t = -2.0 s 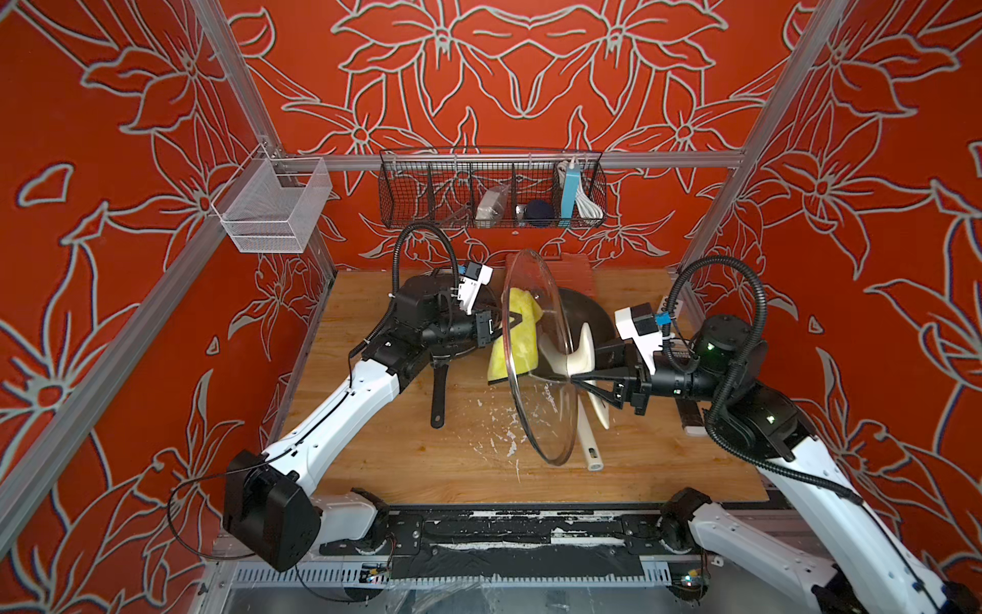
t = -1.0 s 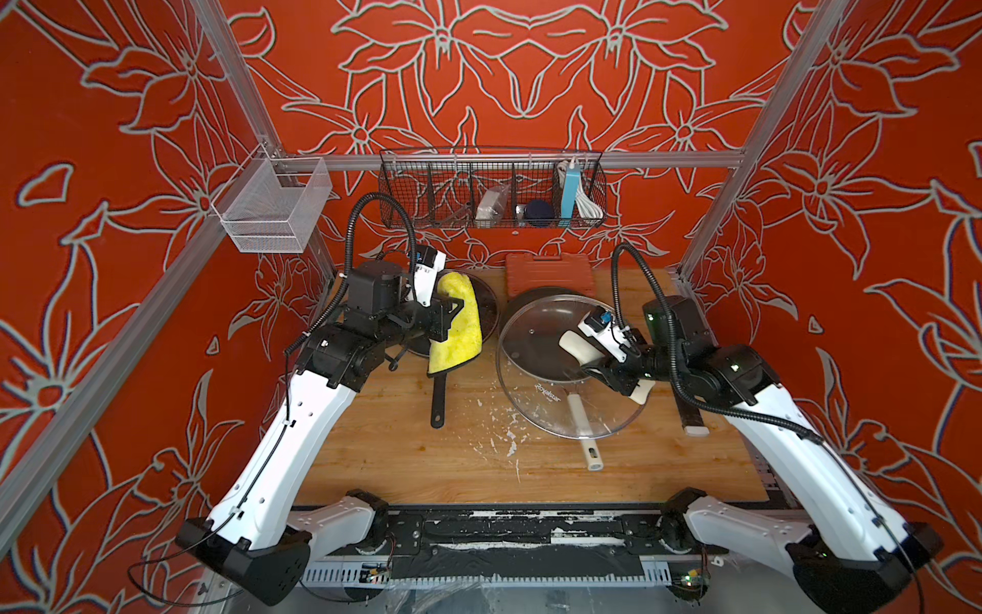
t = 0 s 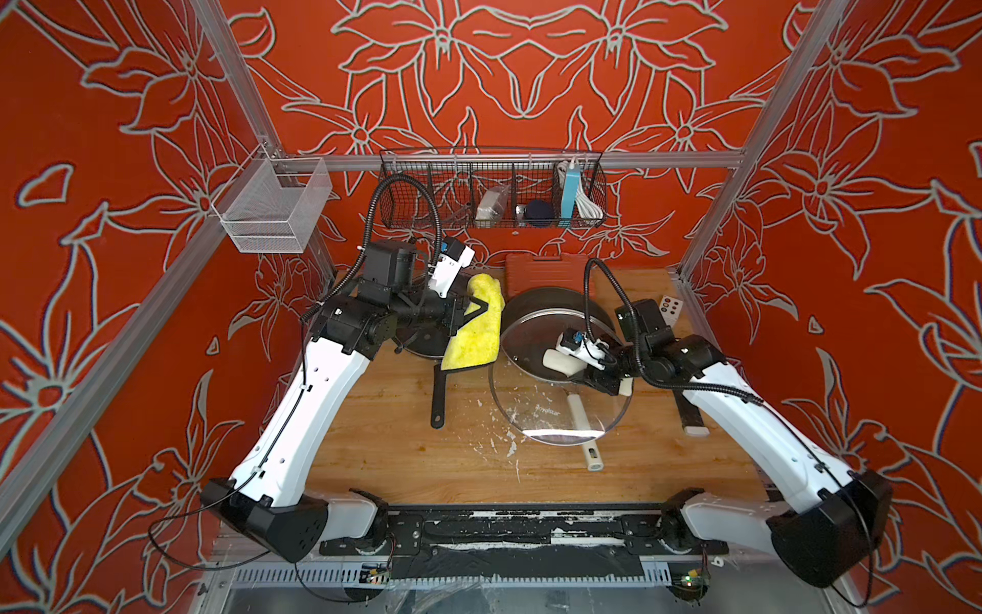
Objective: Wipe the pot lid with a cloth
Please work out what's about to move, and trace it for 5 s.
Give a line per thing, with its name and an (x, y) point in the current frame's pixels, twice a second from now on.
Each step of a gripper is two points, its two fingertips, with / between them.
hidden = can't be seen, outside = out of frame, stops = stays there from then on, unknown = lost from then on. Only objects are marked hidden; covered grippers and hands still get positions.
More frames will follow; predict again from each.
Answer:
yellow cloth: (476, 325) (487, 328) (505, 330) (528, 328) (551, 332) (551, 333) (506, 332) (512, 323) (551, 324) (571, 332) (542, 327)
glass pot lid with cream handle: (560, 376) (549, 377) (542, 379) (539, 389) (536, 392) (535, 393) (538, 389) (540, 387) stops
left gripper: (488, 304)/(485, 310) (503, 309)/(500, 315) (529, 313)/(525, 319) (554, 317)/(550, 321) (580, 327)/(575, 331) (575, 326)/(570, 331) (526, 318)/(521, 324) (529, 308)/(524, 314) (576, 319)/(571, 324) (591, 330)/(587, 335) (559, 317)/(555, 323)
right gripper: (575, 378)/(586, 361) (568, 380)/(579, 362) (560, 382)/(572, 364) (556, 387)/(569, 367) (553, 389)/(565, 369) (552, 390)/(565, 370) (556, 387)/(568, 367) stops

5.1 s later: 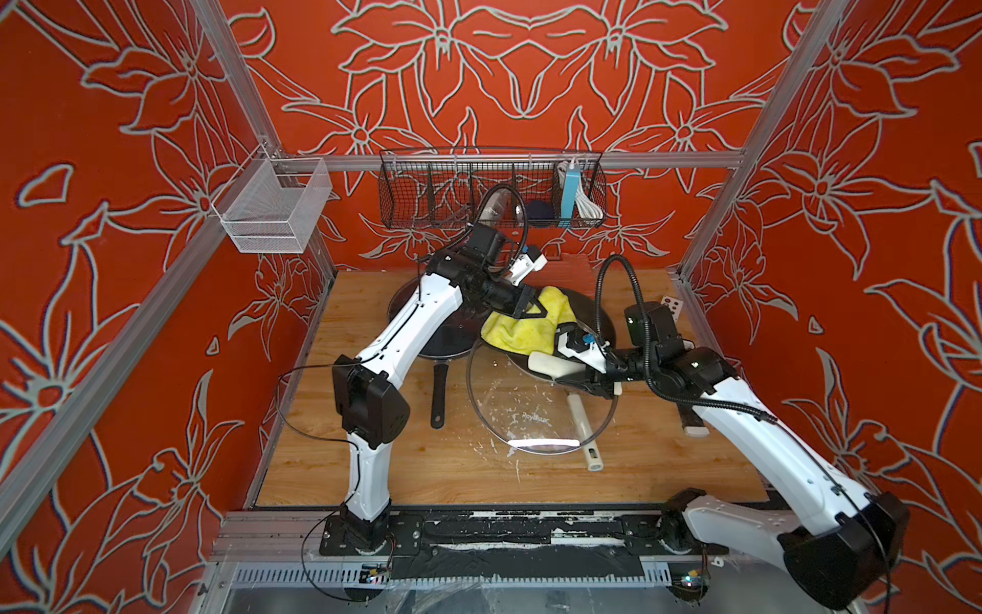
yellow cloth: (529, 324) (500, 345) (494, 357) (510, 319) (523, 306) (516, 338) (508, 364) (509, 341) (522, 320) (523, 336) (535, 366)
glass pot lid with cream handle: (542, 379) (550, 368) (555, 361) (553, 364) (551, 368) (553, 365) (559, 358) (563, 346) (568, 346) (572, 339) (571, 336)
left gripper: (546, 312)/(542, 318) (515, 331)/(510, 337) (506, 340)/(502, 345) (527, 302)/(522, 308) (539, 292)/(535, 297) (535, 326)/(530, 330) (523, 350)/(518, 354) (521, 323)/(516, 329) (529, 300)/(524, 306) (529, 315)/(524, 321) (544, 346)/(538, 351)
right gripper: (557, 381)/(569, 362) (562, 368)/(576, 353) (563, 362)/(579, 347) (565, 365)/(579, 349) (563, 368)/(577, 352) (565, 363)/(579, 348) (567, 357)/(582, 343) (573, 347)/(588, 335) (579, 348)/(594, 337) (580, 342)/(595, 333) (577, 340)/(594, 333)

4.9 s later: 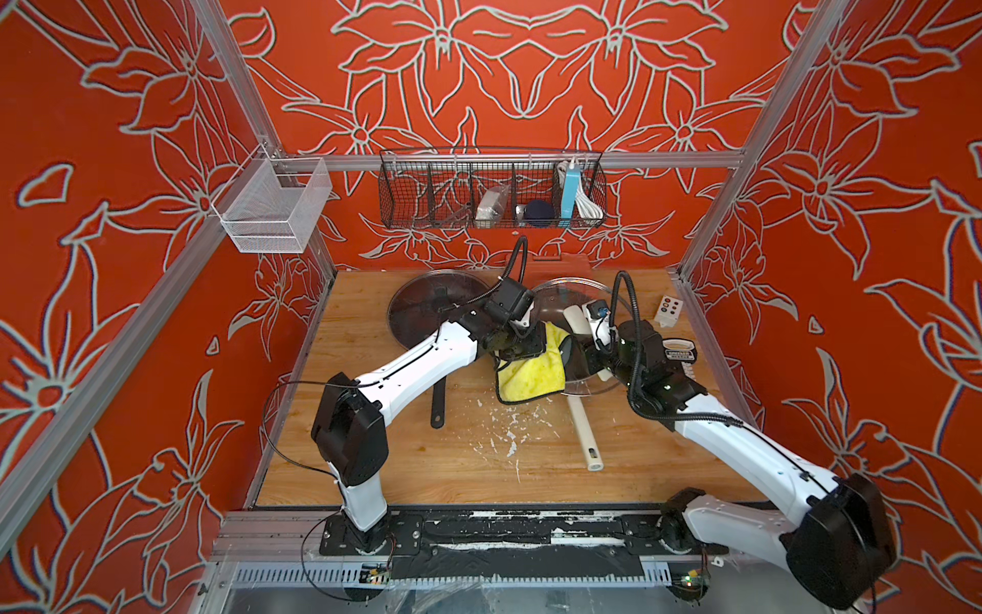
yellow cloth: (534, 367) (540, 364) (532, 312) (530, 328) (543, 369) (551, 397) (527, 423) (498, 445) (497, 442) (483, 436) (480, 433)
glass pot lid with cream handle: (571, 336) (571, 333) (570, 329) (574, 334) (577, 337) (574, 326) (570, 319) (566, 317) (563, 327) stops
left gripper: (543, 347)/(537, 352) (548, 341)/(542, 345) (539, 290)/(533, 294) (546, 310)/(540, 315) (561, 352)/(554, 355) (564, 385)/(557, 388) (541, 411)/(534, 414) (515, 431)/(508, 434) (526, 418)/(513, 439) (517, 410)/(503, 436) (505, 402)/(497, 433)
right gripper: (577, 341)/(594, 333) (577, 338)/(594, 330) (579, 335)/(596, 329) (581, 338)/(598, 332) (580, 340)/(598, 334) (580, 331)/(598, 326) (576, 323)/(595, 319) (570, 320)/(590, 316) (562, 327)/(582, 322) stops

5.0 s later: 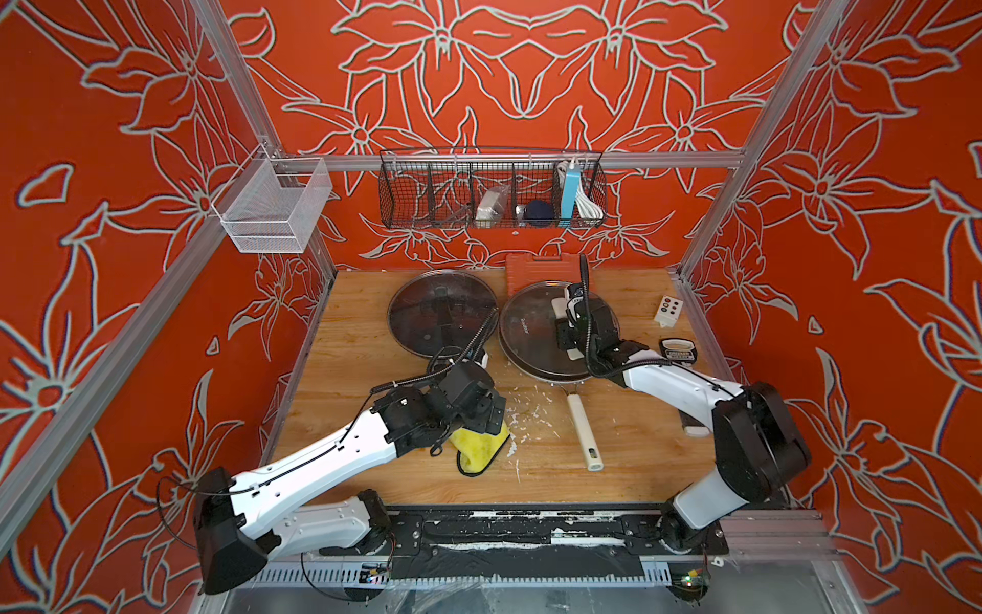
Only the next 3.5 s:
left gripper: (505, 402)/(497, 433) (492, 392)/(484, 426) (486, 388)/(478, 424) (484, 388)/(476, 424) (479, 387)/(473, 422) (458, 376)/(455, 408) (425, 363)/(427, 389) (417, 370)/(420, 396)
right gripper: (555, 327)/(577, 322) (552, 329)/(573, 325) (552, 331)/(573, 326) (553, 333)/(575, 328) (552, 334)/(577, 328) (571, 347)/(599, 342) (612, 370)/(639, 366) (631, 370)/(658, 367)

